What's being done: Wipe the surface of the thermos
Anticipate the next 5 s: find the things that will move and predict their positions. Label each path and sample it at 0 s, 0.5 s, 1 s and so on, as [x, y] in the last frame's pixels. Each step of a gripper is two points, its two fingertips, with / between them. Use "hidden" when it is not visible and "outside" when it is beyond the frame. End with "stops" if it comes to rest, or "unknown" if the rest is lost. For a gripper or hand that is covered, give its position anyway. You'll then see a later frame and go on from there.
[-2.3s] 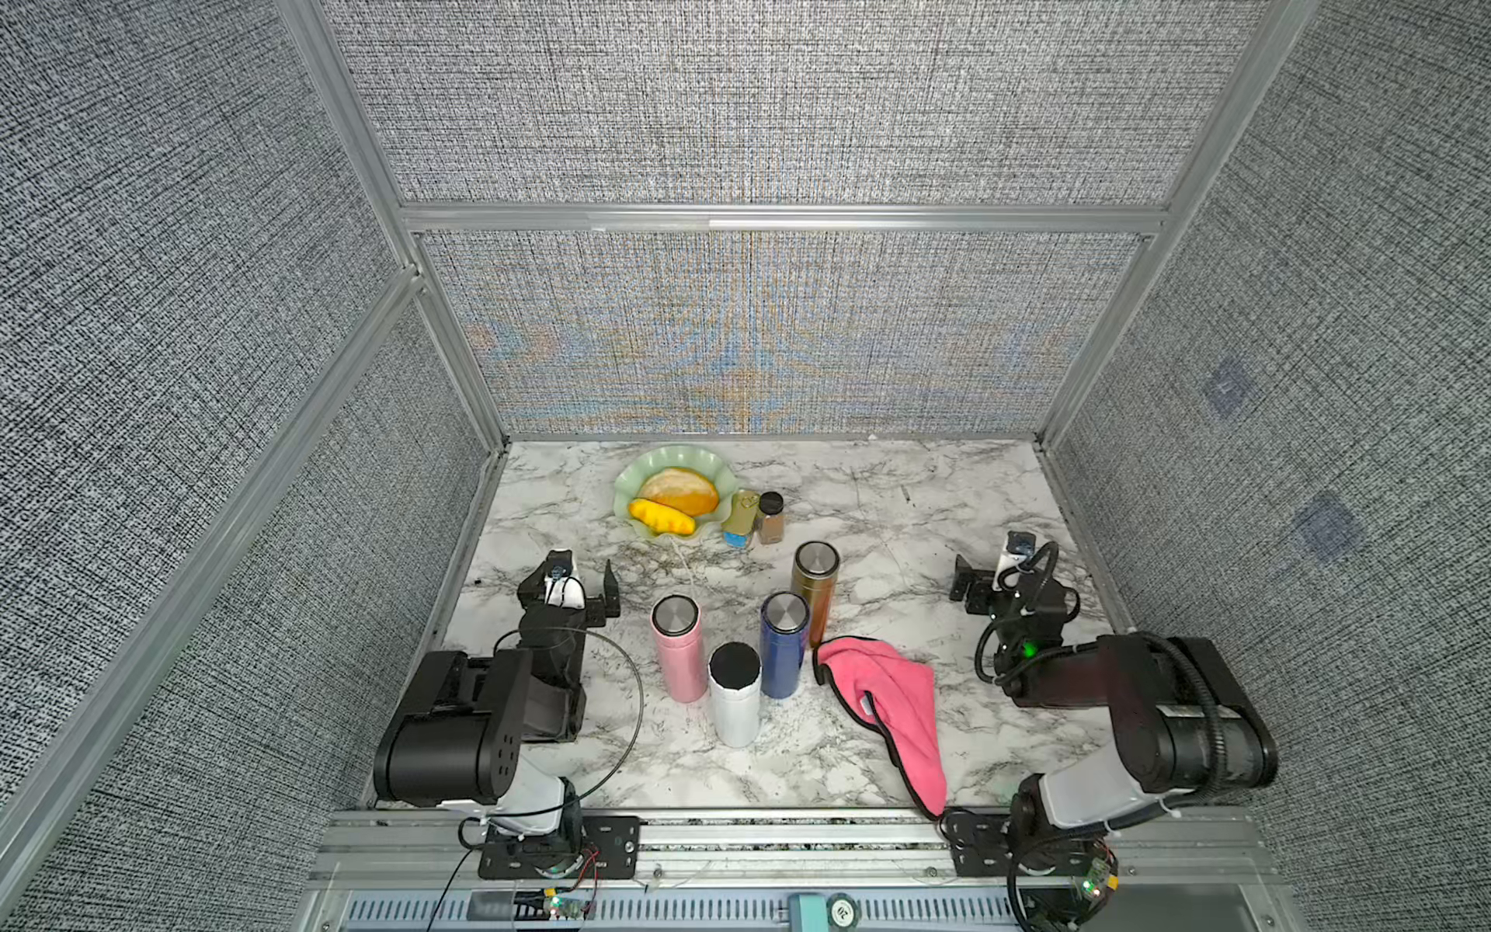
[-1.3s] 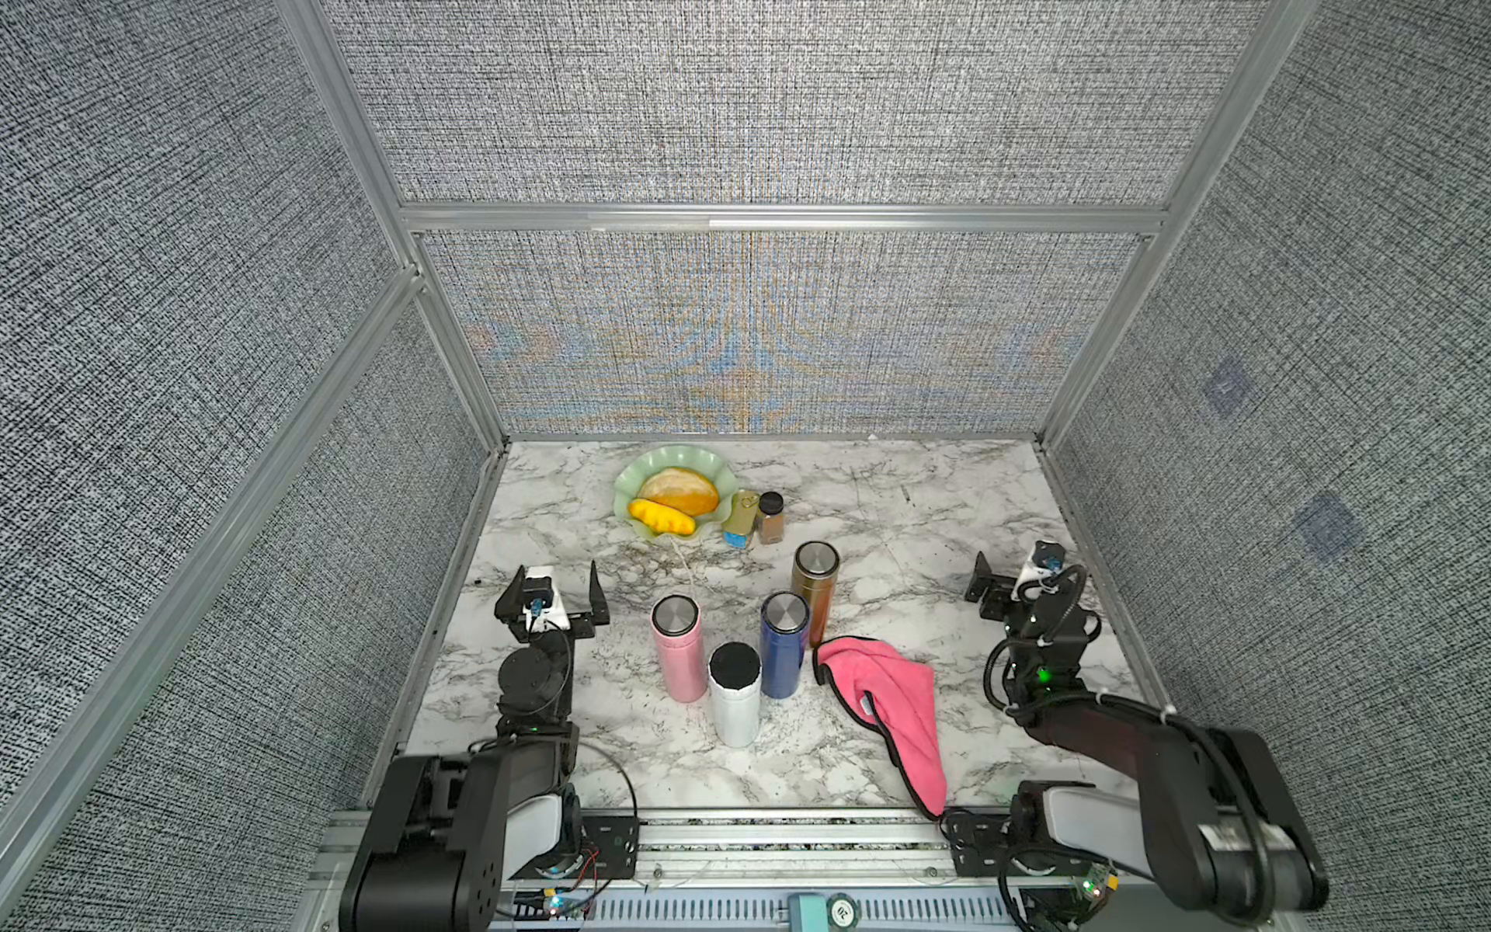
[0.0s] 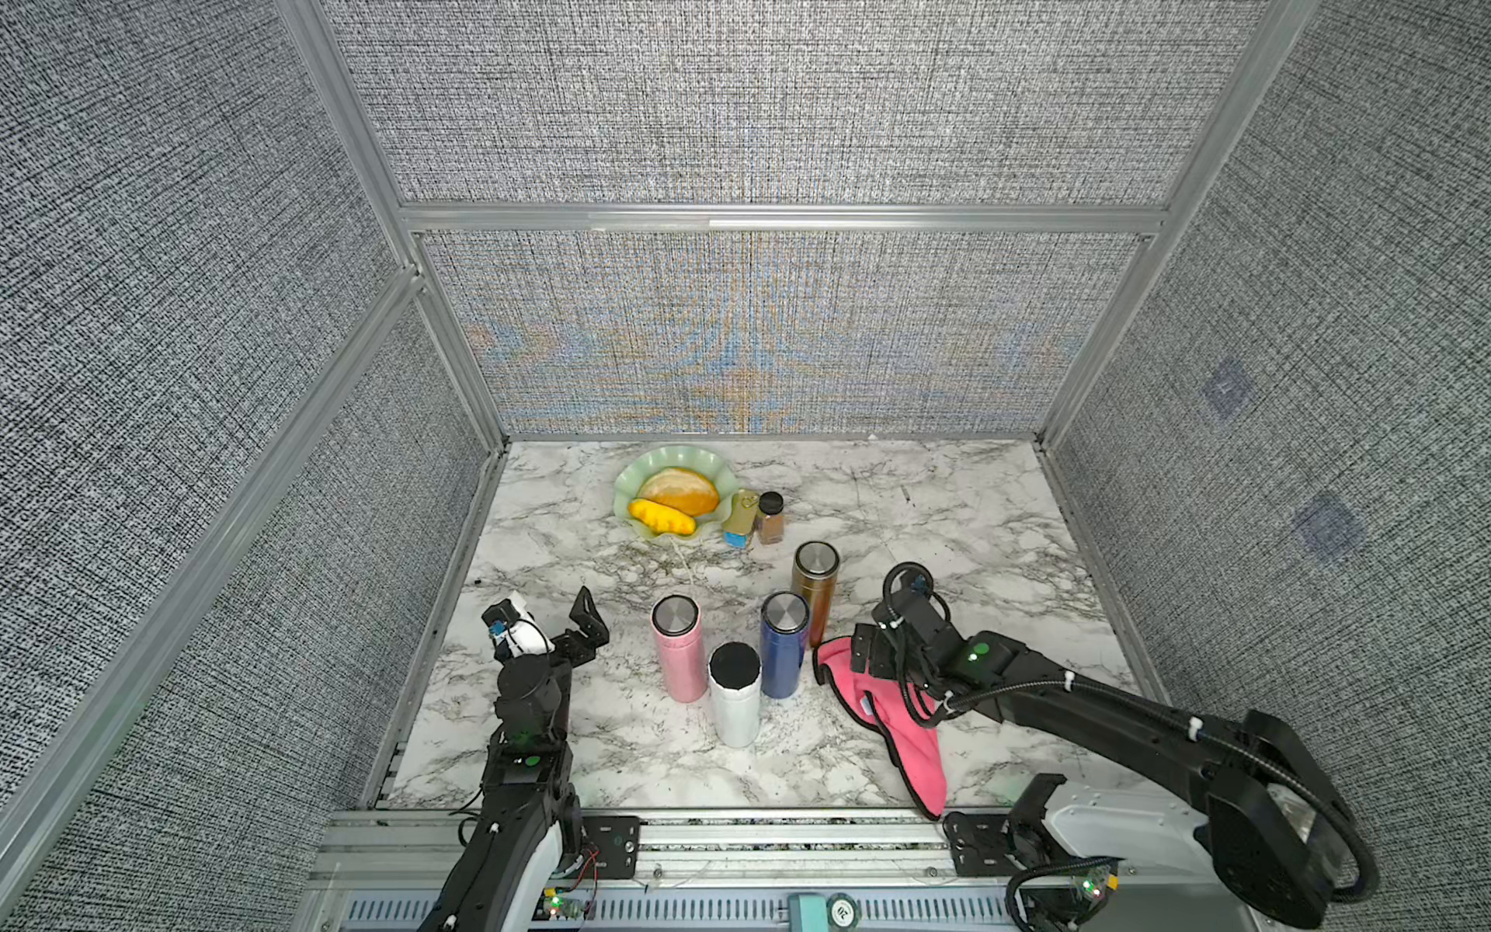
pink cloth with black trim: [892, 708] [892, 708] [892, 708] [888, 699] [907, 681] [956, 645] [1010, 657] [1025, 664] stops
gold thermos: [813, 592] [813, 592] [813, 592] [813, 592] [813, 592] [813, 592] [813, 592] [813, 592] [813, 592] [817, 590] [842, 578]
robot's left gripper: [531, 615]/[585, 591] [524, 609]/[578, 584] [524, 609]/[578, 584] [526, 609]/[579, 585] [513, 576]/[570, 559] [610, 503]/[657, 524] [767, 486]/[815, 515] [801, 513]/[847, 543] [806, 536]/[852, 570] [800, 540]/[844, 570] [827, 534]/[863, 557]
robot's right gripper: [853, 641]/[912, 649] [860, 666]/[921, 672] [847, 688]/[906, 690] [873, 671]/[893, 671] [904, 656]/[909, 657] [965, 619]/[969, 621] [1031, 632]/[1036, 636] [1045, 640]/[1049, 644] stops

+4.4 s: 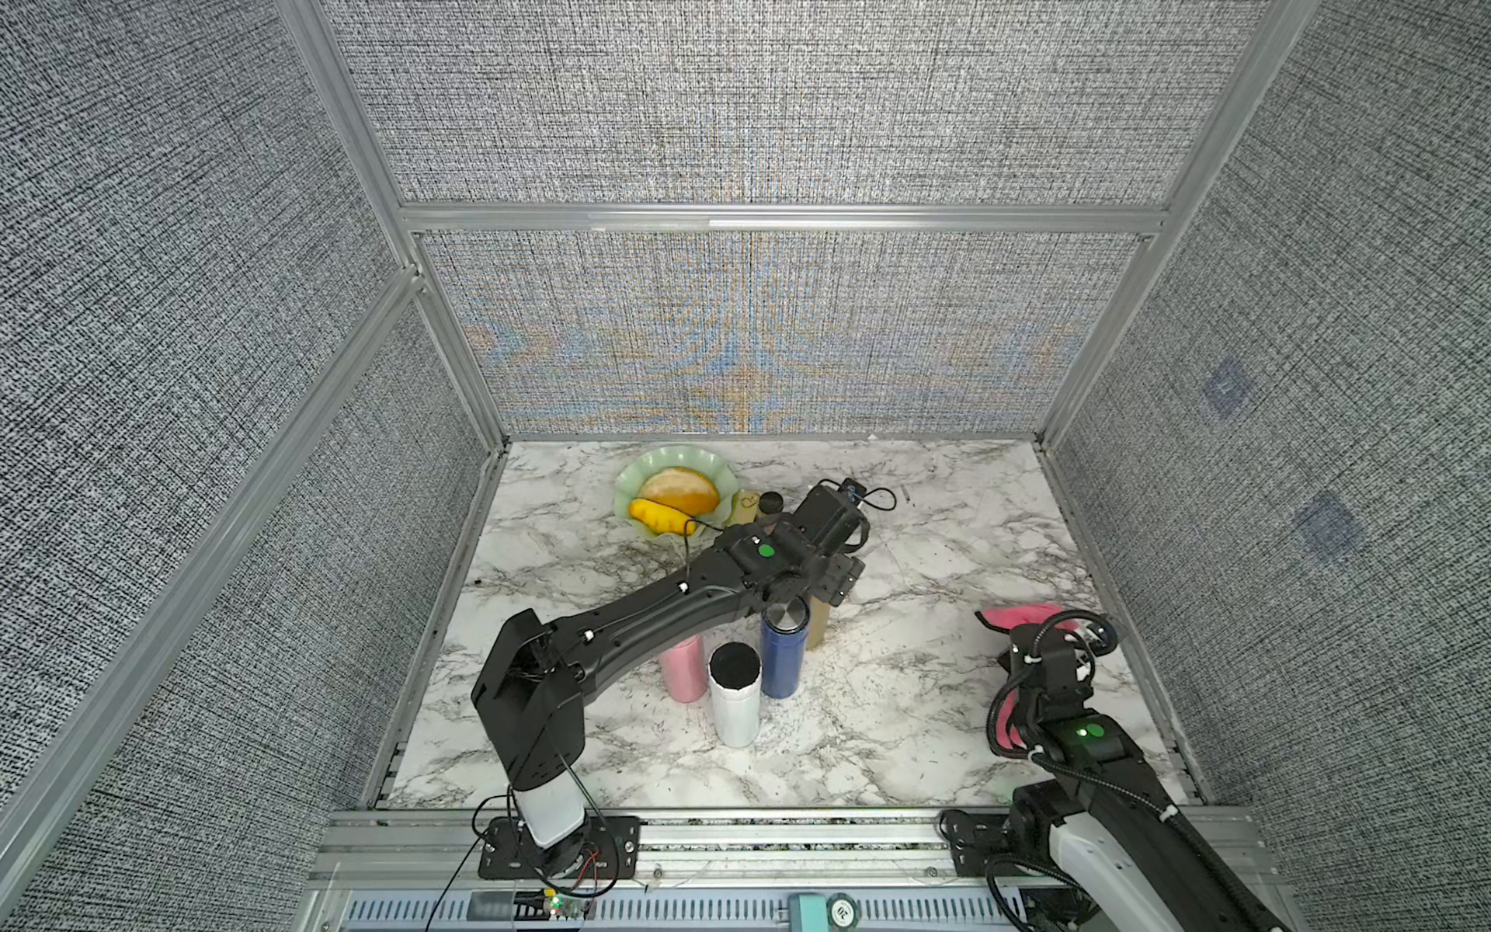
gold thermos: [813, 592] [839, 580] [853, 571] stops
robot's left gripper: [801, 537]/[846, 568] [818, 539]/[855, 562] [860, 515]/[895, 537] [837, 519]/[887, 549] [834, 507]/[889, 538] [843, 501]/[899, 531] [836, 497]/[893, 524] [838, 468]/[906, 481] [832, 519]/[898, 515] [828, 538]/[890, 536] [840, 530]/[894, 533]

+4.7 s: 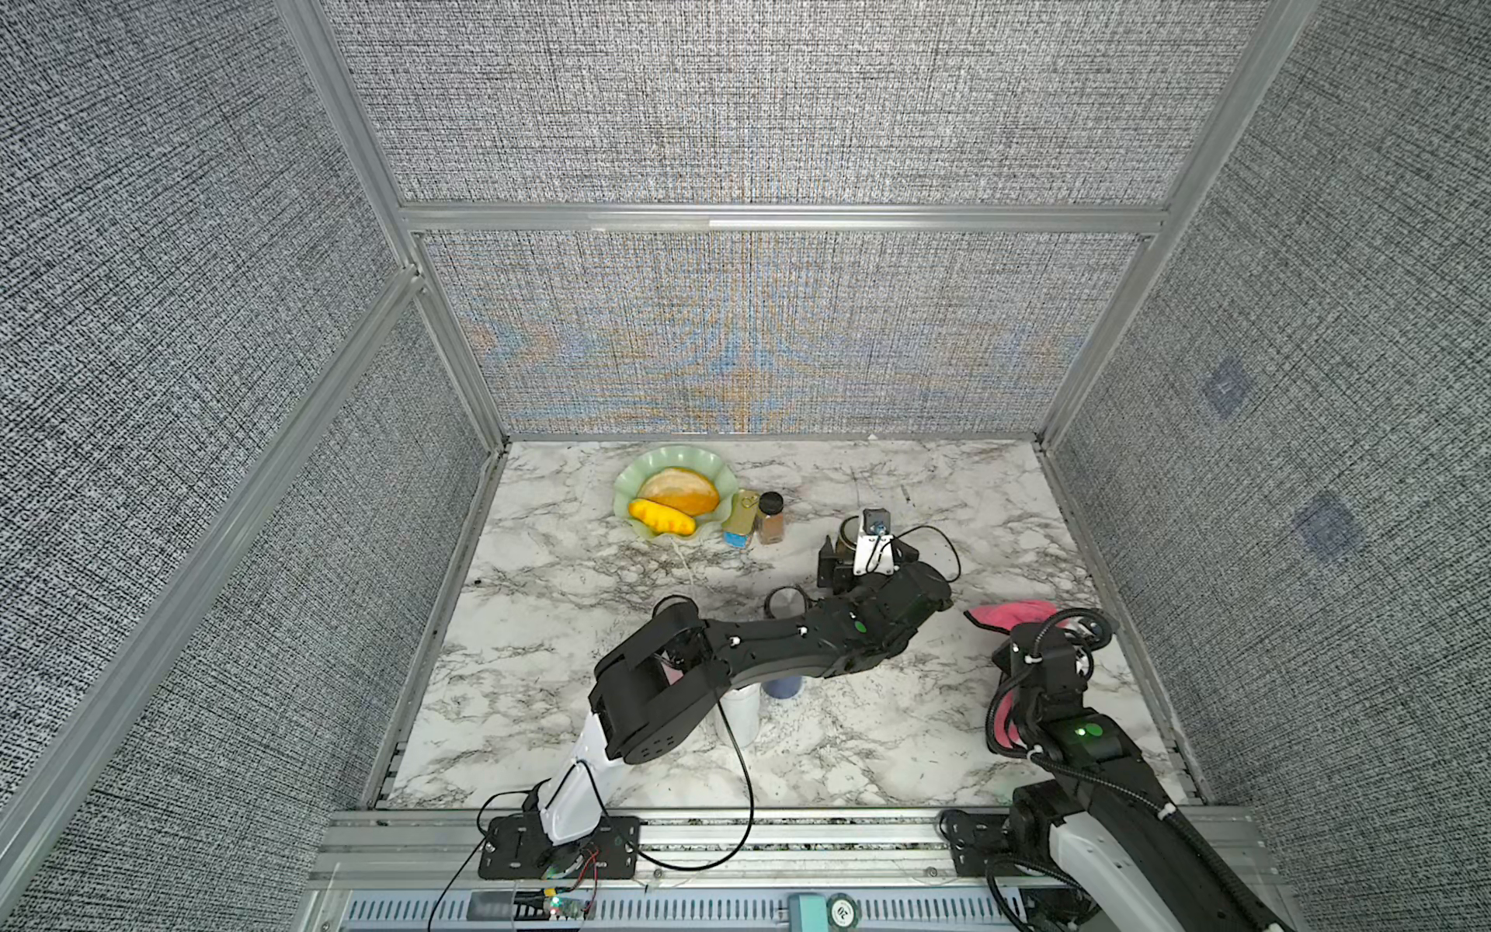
pink cloth with black trim: [1020, 662] [1018, 662] [1017, 660] [996, 633] [963, 604] [942, 617] [927, 624] stops
gold thermos: [853, 571] [855, 569] [861, 566] [875, 552] [890, 541] [897, 554] [901, 567] stops
robot's left gripper: [829, 538]/[890, 537] [840, 528]/[896, 531] [841, 521]/[892, 525] [865, 498]/[908, 509] [906, 486]/[951, 513] [914, 495]/[955, 529] [918, 496]/[958, 532] [918, 513]/[955, 549] [913, 518]/[945, 560] [907, 516]/[937, 560] [928, 494]/[956, 543]
robot's right gripper: [1035, 636]/[1039, 640] [1034, 636]/[1038, 640] [1033, 636]/[1037, 640] [1032, 630]/[1036, 634] [929, 593]/[931, 593] [924, 572]/[926, 572] [919, 568]/[921, 567] [915, 585]/[917, 585] [898, 602]/[900, 603] [898, 585]/[900, 585] [915, 553]/[917, 553]

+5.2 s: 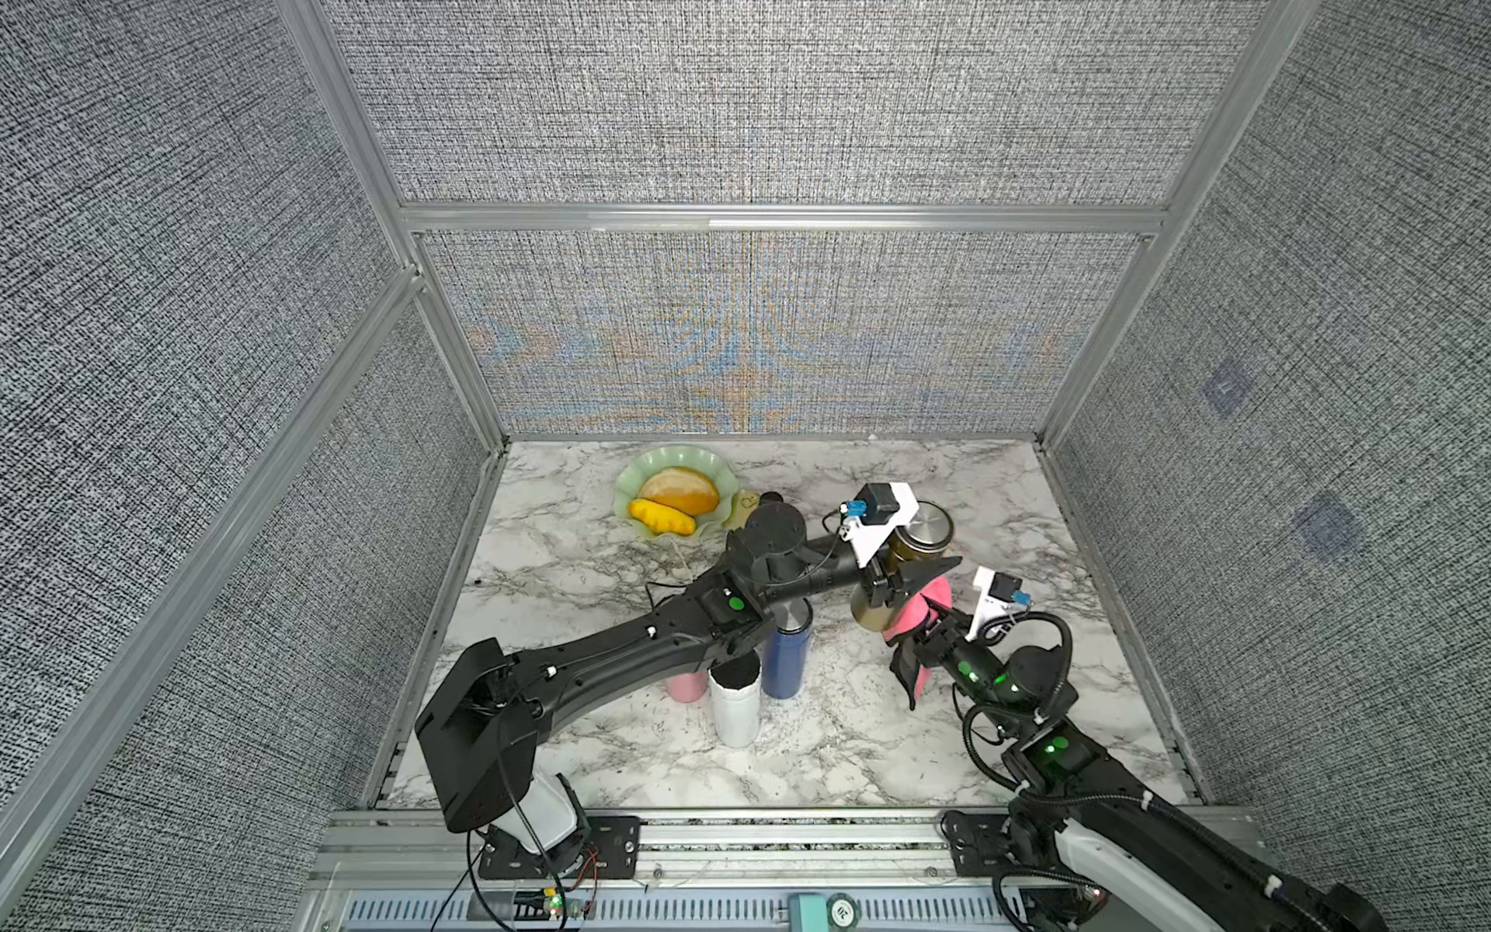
pink cloth with black trim: [920, 627] [940, 591] [917, 611] [906, 608] [919, 592] [913, 596] [911, 615] [902, 627] [932, 567] [922, 558] [907, 603]
gold thermos: [902, 566] [901, 550] [892, 555] [888, 552] [884, 552] [880, 542] [886, 552] [890, 562] [892, 557] [891, 569] [890, 573]
robot's left gripper: [934, 505]/[959, 554] [933, 495]/[958, 545] [919, 488]/[946, 538] [913, 497]/[939, 550] [912, 508]/[936, 560] [907, 484]/[934, 541] [908, 502]/[932, 556] [918, 516]/[938, 568] [922, 513]/[936, 571] [925, 534]/[932, 595] [924, 536]/[931, 596]
robot's right gripper: [901, 590]/[904, 590] [918, 563]/[920, 562] [911, 551]/[913, 550] [890, 572]/[892, 572] [884, 582]/[887, 581] [891, 559]/[893, 559] [914, 555]/[916, 555] [887, 585]/[889, 585] [904, 556]/[906, 556] [916, 541]/[917, 540] [886, 571]/[888, 571]

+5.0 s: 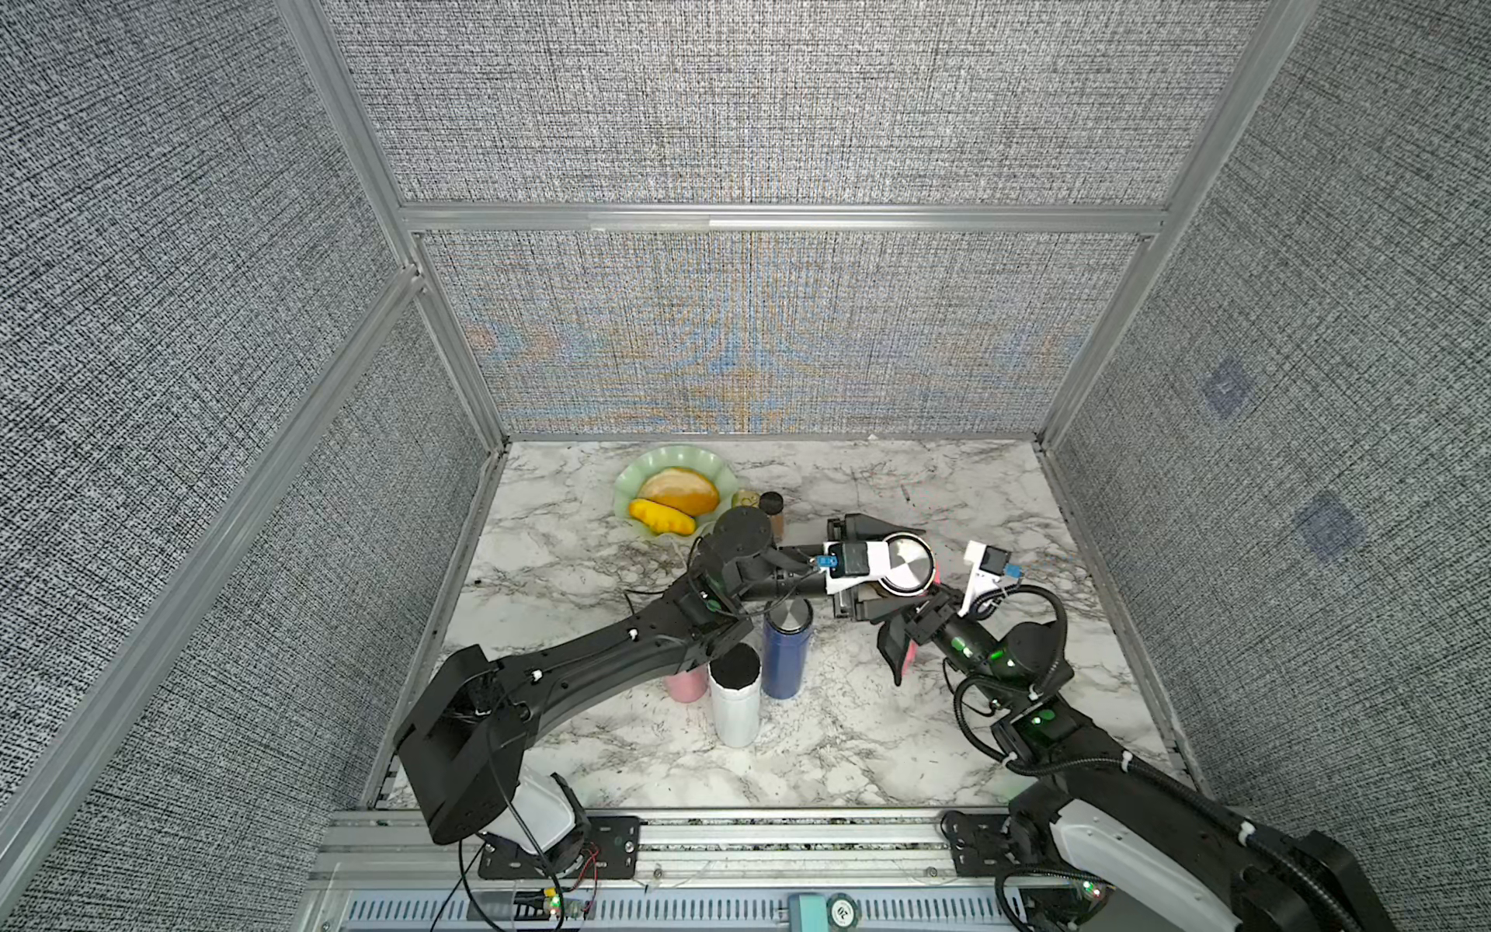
pink cloth with black trim: [906, 608] [892, 634] [920, 587] [918, 596] [924, 586] [917, 595] [924, 560] [916, 571] [909, 610] [916, 596] [923, 571]
gold thermos: [890, 573] [888, 580] [888, 578] [885, 578] [885, 584] [891, 595] [894, 601] [895, 606] [884, 542] [881, 530] [886, 523]
robot's left gripper: [924, 535]/[932, 595] [921, 542]/[928, 601] [921, 536]/[929, 596] [919, 537]/[928, 597] [922, 551]/[926, 611] [926, 567]/[925, 626] [936, 572]/[929, 631] [935, 582]/[925, 641] [900, 475]/[929, 526] [894, 468]/[927, 509] [901, 449]/[938, 483]
robot's right gripper: [888, 567]/[890, 567] [881, 591]/[883, 591] [902, 569]/[903, 568] [901, 567]/[903, 566] [898, 569]/[899, 569] [898, 567]/[899, 566] [914, 541]/[915, 540] [900, 553]/[900, 553] [896, 590]/[897, 590] [910, 549]/[911, 547] [915, 539]/[916, 537]

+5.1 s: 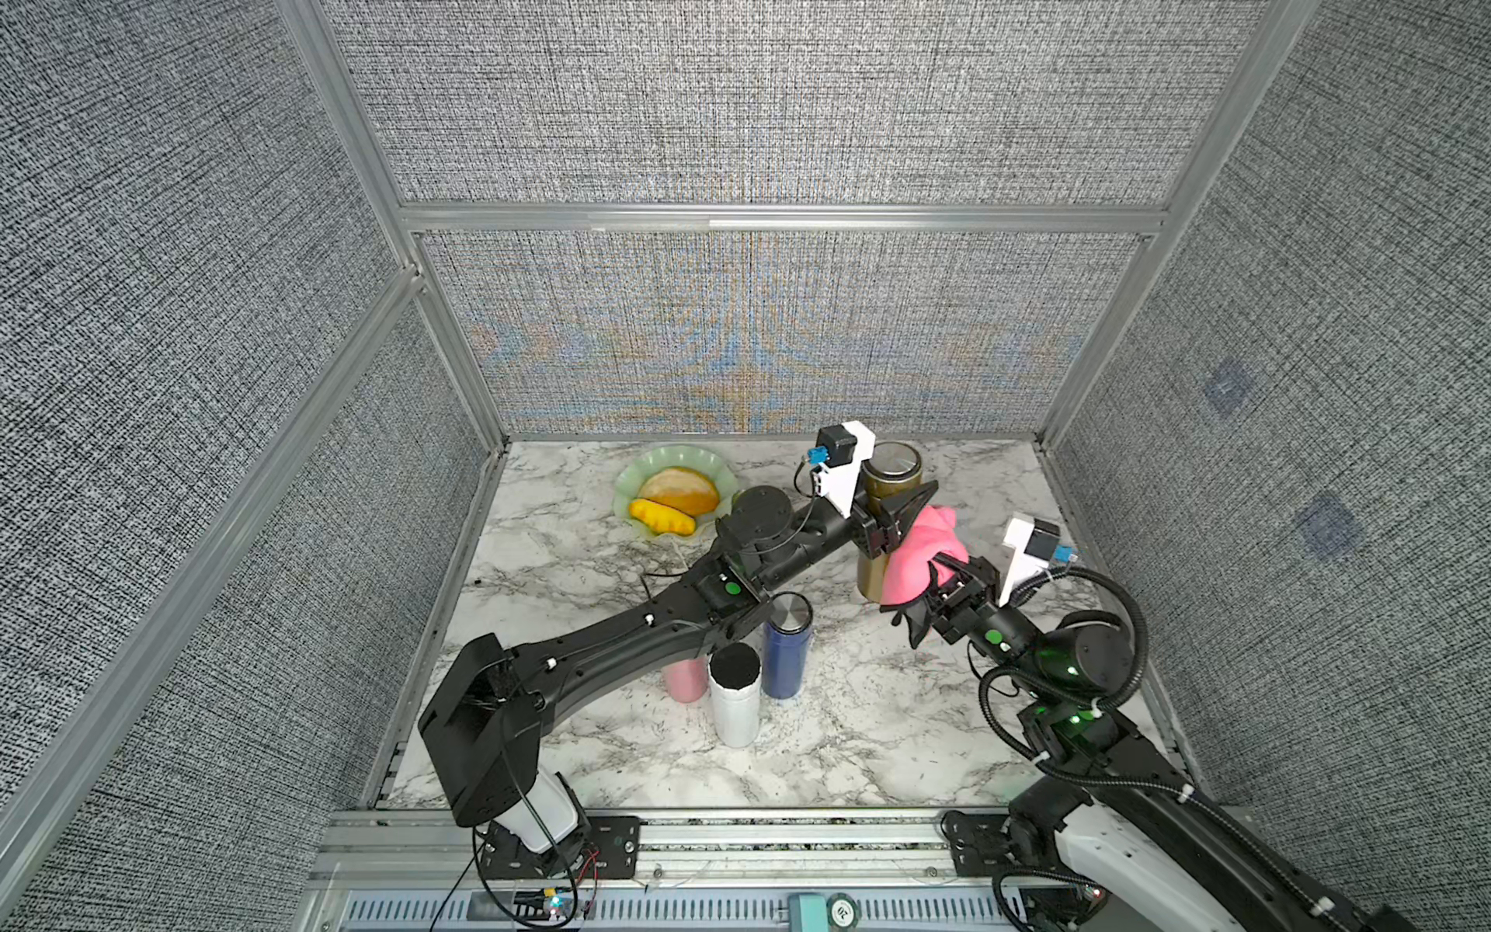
pink cloth with black trim: [925, 566] [902, 596] [901, 618] [895, 593] [899, 581] [898, 593] [897, 604] [899, 606] [895, 590] stops
gold thermos: [888, 522] [906, 510] [910, 517] [895, 516] [906, 502] [903, 510] [900, 518] [909, 526] [917, 527] [921, 532] [924, 537]
robot's left gripper: [899, 452]/[936, 484] [895, 455]/[942, 482] [886, 460]/[935, 475] [863, 466]/[913, 471] [864, 458]/[916, 456] [875, 453]/[930, 448] [845, 487]/[897, 477] [856, 490]/[905, 473] [865, 498]/[911, 476] [855, 512]/[897, 484] [845, 526]/[884, 495]
robot's right gripper: [904, 542]/[905, 540] [885, 563]/[886, 561] [886, 590]/[889, 589] [881, 571]/[884, 570] [877, 543]/[880, 542] [882, 549]/[886, 547] [868, 582]/[871, 580] [863, 564]/[867, 562] [864, 542]/[868, 541] [887, 566]/[891, 565] [872, 568]/[877, 567]

